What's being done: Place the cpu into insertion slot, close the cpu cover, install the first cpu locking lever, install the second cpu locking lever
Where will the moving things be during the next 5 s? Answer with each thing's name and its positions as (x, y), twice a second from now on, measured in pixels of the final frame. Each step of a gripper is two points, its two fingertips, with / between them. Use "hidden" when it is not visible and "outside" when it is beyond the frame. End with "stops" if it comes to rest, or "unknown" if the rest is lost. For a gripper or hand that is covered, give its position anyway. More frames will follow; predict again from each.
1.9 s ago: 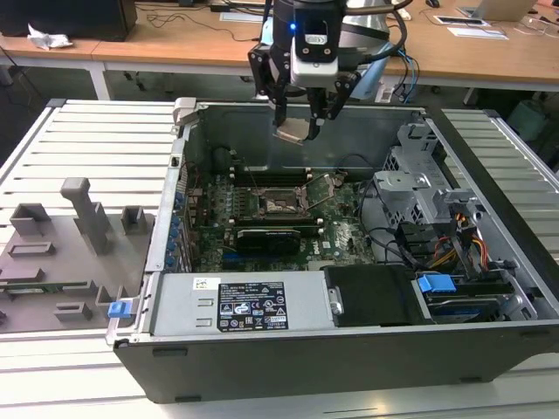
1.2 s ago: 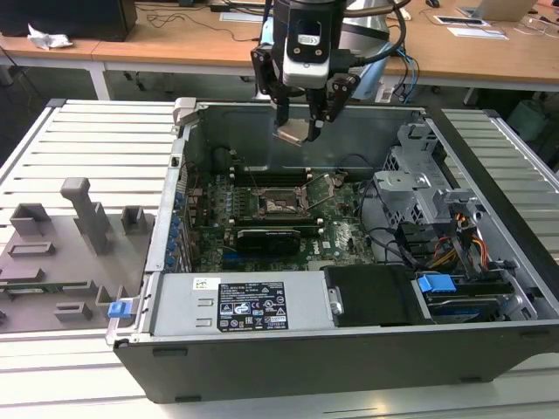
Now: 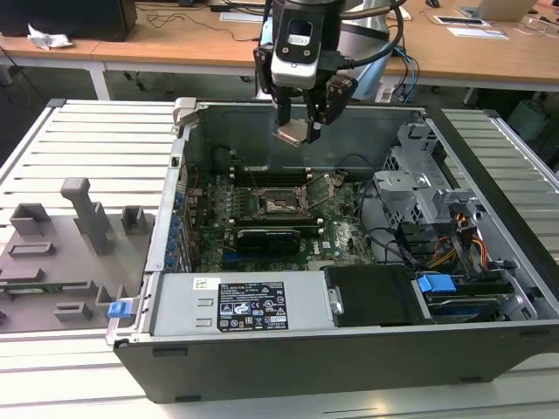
gripper: (309, 141)/(285, 127) (309, 142)/(285, 127) (308, 142)/(285, 127) (307, 143)/(285, 127) (307, 143)/(286, 128) (307, 144)/(286, 128) (306, 145)/(287, 128) (306, 146)/(288, 129) (305, 148)/(289, 130) (304, 151)/(291, 133) (303, 155)/(293, 136)

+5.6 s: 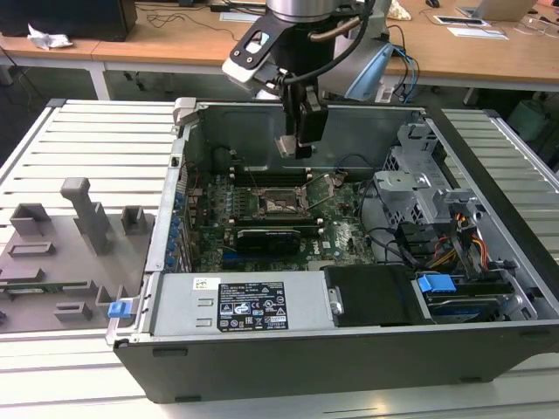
silver CPU chip: (294, 146) (294, 148) (294, 150) (294, 151) (293, 154) (292, 157) (292, 160) (291, 161) (291, 163) (289, 166) (288, 171)
gripper: (301, 157)/(293, 138) (301, 160)/(293, 140) (301, 162)/(293, 142) (299, 163)/(294, 144) (298, 165)/(293, 146) (297, 168)/(292, 148) (296, 171)/(291, 151) (296, 173)/(291, 153) (295, 175)/(291, 155) (293, 177)/(289, 158) (291, 183)/(287, 163)

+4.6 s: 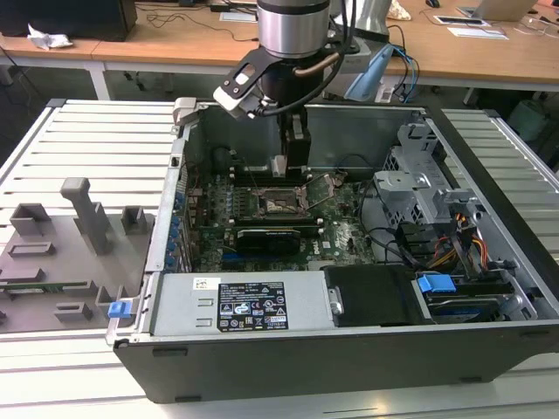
silver CPU chip: (288, 167) (288, 173) (287, 179) (286, 183) (286, 185) (285, 186) stops
gripper: (293, 178)/(288, 158) (290, 184)/(287, 164) (290, 189)/(286, 169) (289, 195)/(286, 175) (289, 197)/(285, 177) (288, 198)/(285, 178) (288, 200)/(285, 180) stops

